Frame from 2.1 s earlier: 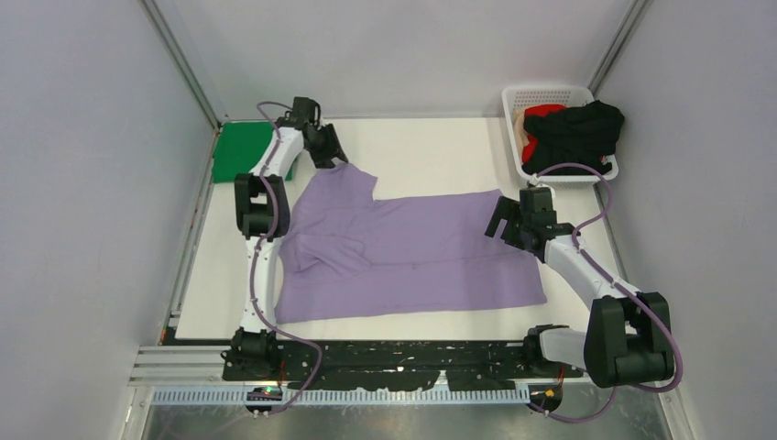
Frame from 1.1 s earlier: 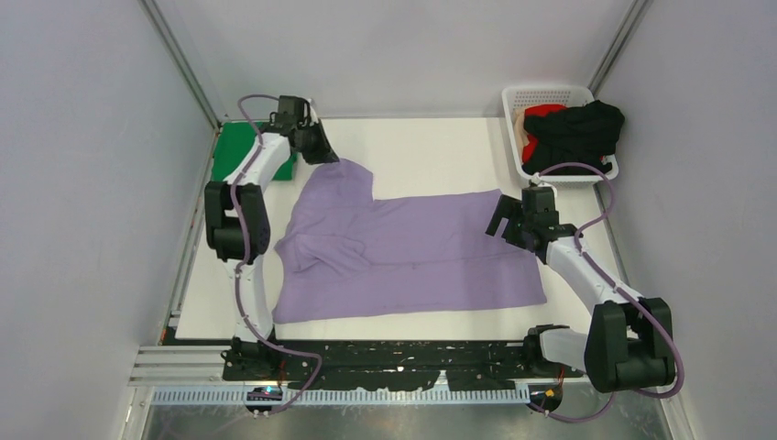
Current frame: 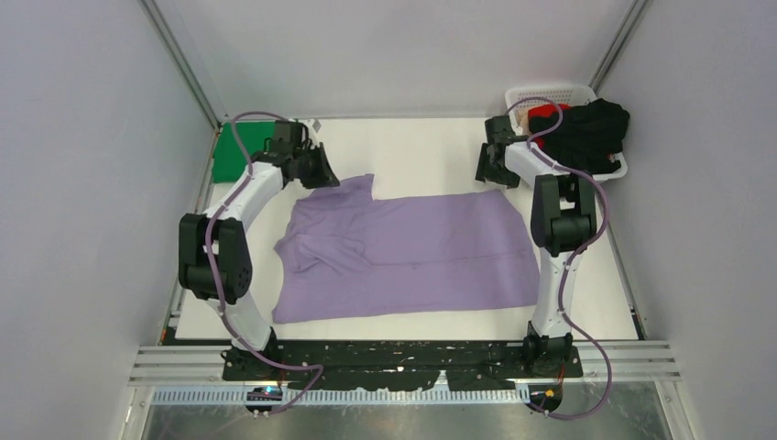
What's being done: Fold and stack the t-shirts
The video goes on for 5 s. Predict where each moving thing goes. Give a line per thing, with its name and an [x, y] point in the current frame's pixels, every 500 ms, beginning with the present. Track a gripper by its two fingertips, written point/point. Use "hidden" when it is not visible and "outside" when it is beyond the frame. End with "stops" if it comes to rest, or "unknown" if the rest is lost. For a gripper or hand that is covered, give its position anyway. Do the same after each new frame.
purple t-shirt: [401, 254] [401, 254] [402, 255] [407, 260] [407, 267] [408, 274] stops
robot's left gripper: [337, 183]/[338, 183] [335, 185]/[336, 185] [333, 192]/[334, 192] [329, 212]/[329, 212] [313, 257]/[314, 257] [314, 303]/[316, 302] [304, 289]/[338, 281] [340, 265]/[370, 259] [359, 272]/[387, 272] [357, 282]/[386, 284] [349, 273]/[379, 276]
robot's right gripper: [485, 182]/[508, 186] [496, 190]/[509, 193] [503, 193]/[505, 194] [507, 206]/[509, 206] [513, 234]/[515, 234] [515, 248]/[531, 251] [505, 235]/[541, 245] [500, 242]/[532, 252] [506, 258]/[519, 262] [536, 270]/[546, 274] [522, 238]/[538, 246]

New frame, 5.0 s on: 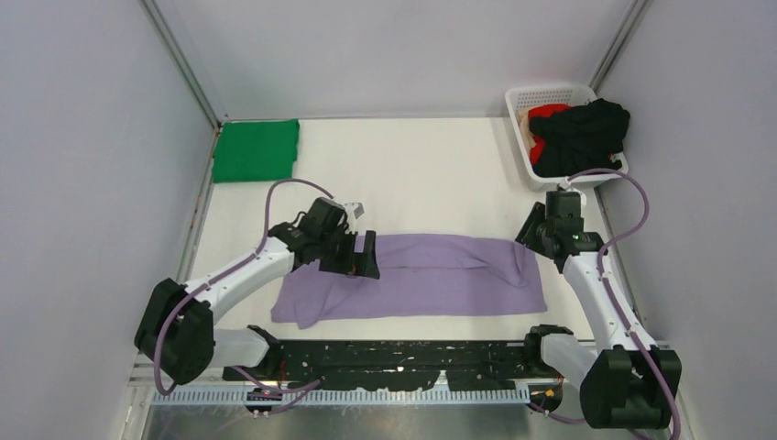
purple t-shirt: [408, 277] [408, 277] [408, 277] [408, 277] [406, 276] [405, 263] [418, 237] [418, 234] [402, 238] [402, 238] [403, 229]
robot's left gripper: [348, 271]/[378, 274] [337, 274]/[370, 274] [370, 295]/[399, 305] [366, 281]/[394, 291] [337, 267]/[365, 257] [335, 240]/[361, 225] [378, 171]/[399, 154] [433, 153]/[445, 132] [419, 128]/[434, 111] [386, 219]/[411, 209] [385, 211]/[412, 199]
robot's right gripper: [518, 237]/[534, 244] [500, 242]/[515, 248] [500, 241]/[515, 247] [502, 256]/[518, 261] [539, 261]/[550, 266] [533, 250]/[543, 258] [493, 246]/[506, 249] [426, 292]/[436, 291] [390, 284]/[407, 276] [404, 258]/[434, 249] [401, 241]/[430, 236]

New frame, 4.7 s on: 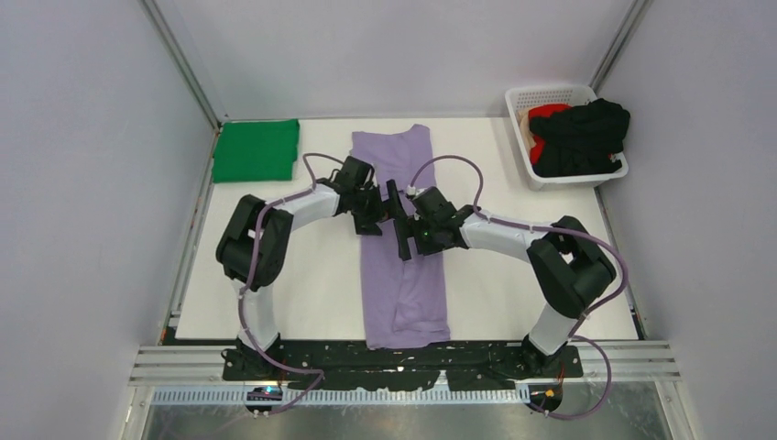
purple t-shirt: [402, 237] [403, 224] [402, 221] stops
robot's left gripper: [381, 231]/[408, 220] [387, 196]/[413, 183] [379, 203]/[407, 194] [419, 236]/[446, 235] [418, 249]/[444, 248] [413, 244]/[438, 242] stops
robot's right gripper: [402, 256]/[431, 248] [399, 225]/[427, 222] [413, 239]/[436, 224] [425, 312]/[446, 300] [421, 325]/[439, 312] [426, 318]/[445, 304] [420, 312]/[435, 301] [421, 321]/[431, 311] [439, 309]/[440, 308] [454, 320]/[460, 316] [432, 284]/[466, 278]

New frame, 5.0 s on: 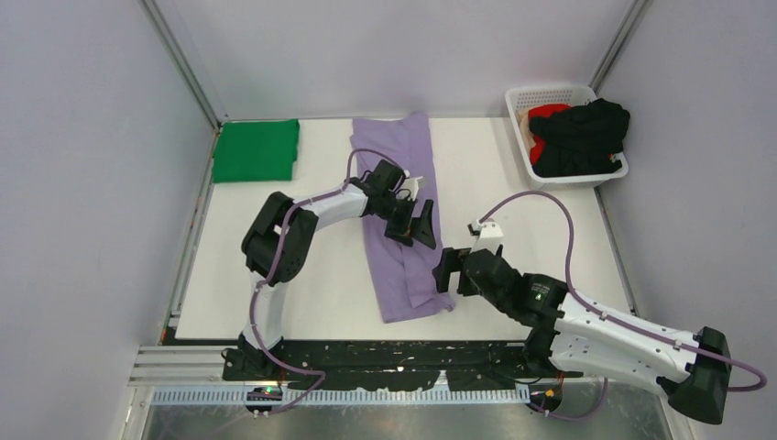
purple t-shirt: [402, 216] [402, 216] [402, 216] [402, 216] [401, 216] [400, 217] [400, 220] [401, 222] [399, 208] [398, 194] [398, 188]
robot's left gripper: [413, 244]/[435, 246] [413, 243]/[435, 245] [378, 251]/[404, 256] [363, 316]/[389, 319] [379, 320]/[389, 321] [380, 321]/[380, 321] [371, 321]/[371, 321] [365, 327]/[366, 327] [379, 276]/[380, 276] [373, 221]/[373, 221] [369, 209]/[370, 209]
robot's right gripper: [433, 276]/[467, 272] [425, 308]/[457, 295] [435, 291]/[468, 284] [447, 299]/[471, 301] [439, 306]/[452, 307] [431, 316]/[441, 315] [435, 313]/[437, 313] [449, 324]/[450, 324] [442, 272]/[443, 272] [437, 211]/[439, 211] [432, 193]/[433, 193]

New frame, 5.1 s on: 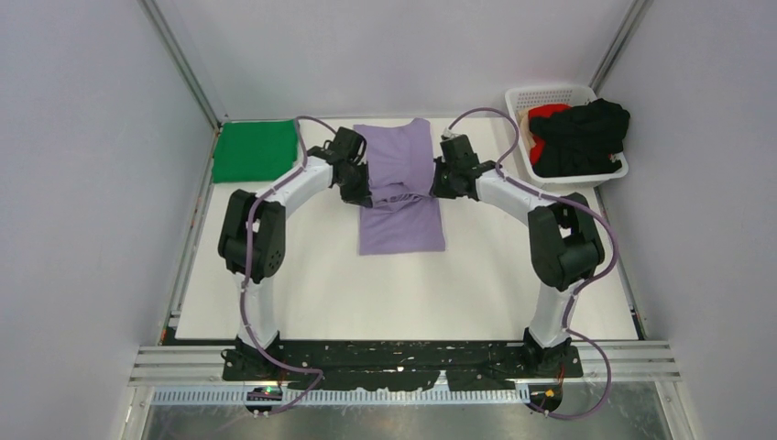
purple t-shirt: [398, 187] [398, 186] [398, 186] [398, 186] [398, 190] [397, 213] [396, 222] [393, 219] [394, 214] [393, 207] [394, 206]
robot's left gripper: [370, 204]/[370, 204] [349, 194]/[379, 188] [344, 239]/[374, 233] [355, 251]/[370, 248] [370, 248]/[370, 247] [365, 267]/[366, 267] [358, 280]/[359, 280] [352, 213]/[352, 213] [358, 185]/[359, 185] [351, 179]/[369, 171] [345, 207]/[369, 199]
robot's right gripper: [433, 193]/[434, 193] [419, 176]/[448, 182] [432, 224]/[462, 229] [431, 240]/[447, 244] [432, 243]/[433, 244] [435, 264]/[436, 264] [430, 280]/[432, 279] [434, 213]/[435, 213] [433, 182]/[434, 183] [420, 177]/[431, 181] [419, 165]/[447, 172]

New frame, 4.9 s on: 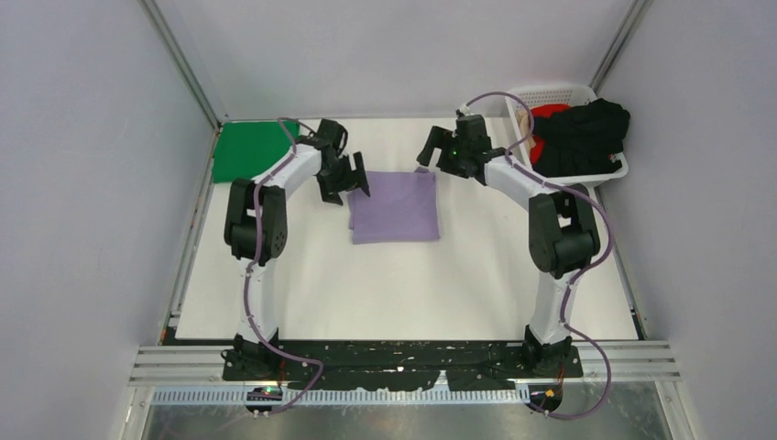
purple t-shirt: [393, 207] [397, 205] [398, 204] [387, 206] [358, 212] [357, 213] [363, 210] [337, 189] [310, 168] [287, 151] [271, 141]
robot's left gripper: [343, 203]/[369, 194] [361, 203]/[380, 198] [374, 194]/[375, 194] [351, 196]/[351, 196] [321, 216]/[322, 216] [310, 224]/[328, 219] [331, 218]/[332, 217] [312, 175]/[313, 175] [288, 146]/[289, 146] [266, 112]/[267, 113] [241, 117]/[242, 117]
robot's right gripper: [417, 161]/[444, 169] [429, 183]/[457, 190] [445, 178]/[471, 185] [449, 178]/[476, 184] [453, 176]/[481, 182] [453, 177]/[482, 183] [453, 178]/[482, 183] [456, 176]/[485, 181] [459, 175]/[489, 180] stops

